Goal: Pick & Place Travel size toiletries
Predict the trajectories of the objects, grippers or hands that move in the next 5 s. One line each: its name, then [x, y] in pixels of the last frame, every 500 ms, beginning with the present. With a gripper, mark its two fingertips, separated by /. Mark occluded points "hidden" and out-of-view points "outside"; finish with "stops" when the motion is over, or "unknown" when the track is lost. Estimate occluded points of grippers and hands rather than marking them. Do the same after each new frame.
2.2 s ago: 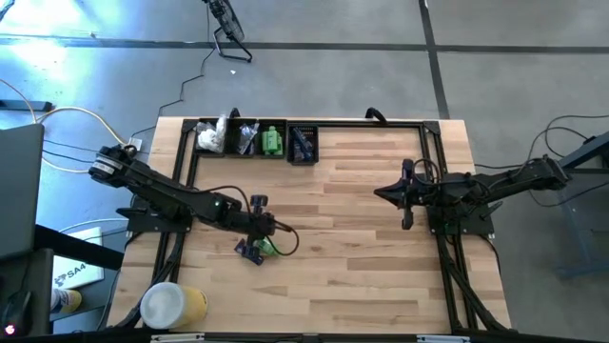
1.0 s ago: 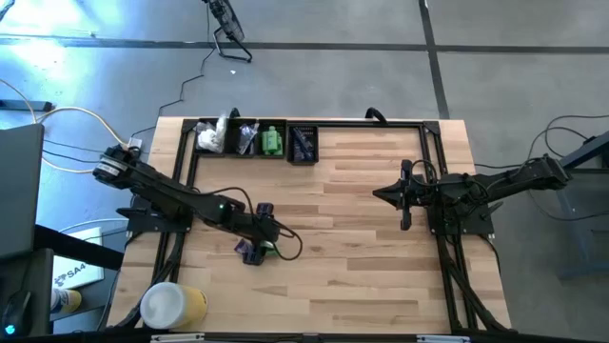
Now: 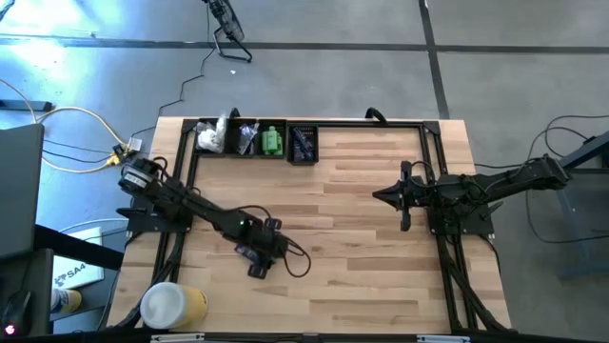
robot's left gripper: [280, 249]/[276, 262] [278, 246]/[274, 259] [278, 247]/[274, 261] [273, 245]/[268, 259] [266, 243]/[261, 256] [268, 243]/[263, 256] [268, 245]/[264, 255] [267, 247]/[265, 253] [267, 247]/[265, 253] [268, 247]/[265, 253] [277, 216]/[276, 223]

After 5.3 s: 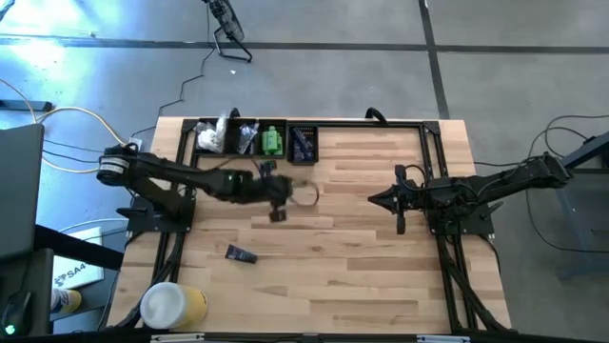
robot's left gripper: [290, 187]/[291, 194] [286, 136]/[290, 141] [278, 124]/[283, 127] [275, 124]/[280, 127] [274, 123]/[283, 128] [287, 151]/[289, 154] [278, 142]/[278, 142] [276, 150]/[276, 150] [282, 143]/[282, 143] [279, 148]/[279, 148] [279, 131]/[279, 131]

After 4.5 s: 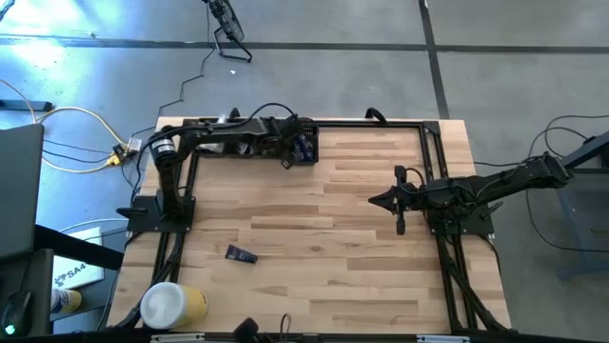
robot's left gripper: [279, 148]/[279, 148] [279, 131]/[279, 131] [280, 130]/[280, 130] [295, 137]/[295, 137] [313, 160]/[313, 160] [333, 199]/[333, 199] [331, 210]/[331, 210] [300, 220]/[300, 220] [267, 226]/[267, 226] [262, 229]/[262, 229] [262, 226]/[261, 233]

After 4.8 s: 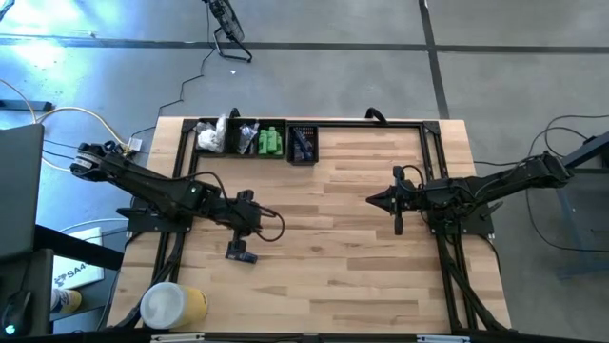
robot's left gripper: [262, 228]/[262, 230] [262, 224]/[260, 236] [263, 220]/[261, 238] [261, 228]/[258, 247] [258, 245]/[254, 264] [256, 249]/[254, 267] [256, 249]/[253, 268] [255, 251]/[252, 269] stops

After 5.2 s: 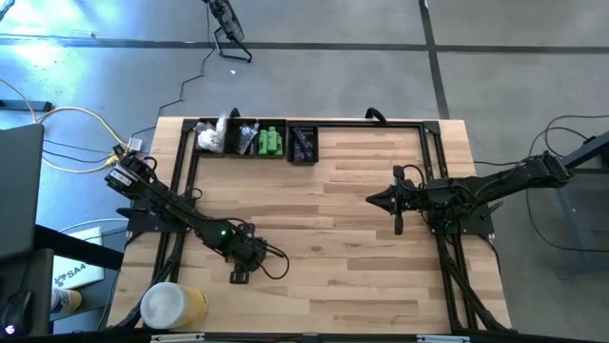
robot's left gripper: [254, 255]/[253, 265] [254, 256]/[253, 264] [254, 256]/[253, 264] [260, 239]/[258, 247] [279, 211]/[278, 220] [297, 156]/[299, 164] [301, 118]/[307, 123] [305, 124]/[311, 128] [303, 130]/[310, 133] [302, 128]/[311, 133] [307, 138]/[310, 141]

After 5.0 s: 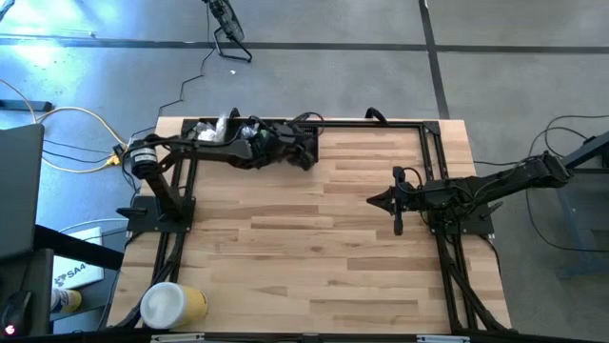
robot's left gripper: [307, 138]/[310, 141] [314, 154]/[314, 154] [317, 159]/[317, 160] [324, 191]/[325, 192] [314, 206]/[314, 206] [284, 207]/[284, 208] [261, 208]/[261, 208] [243, 206]/[243, 206] [230, 204]/[230, 204] [234, 206]/[233, 206] [240, 208]/[240, 209]

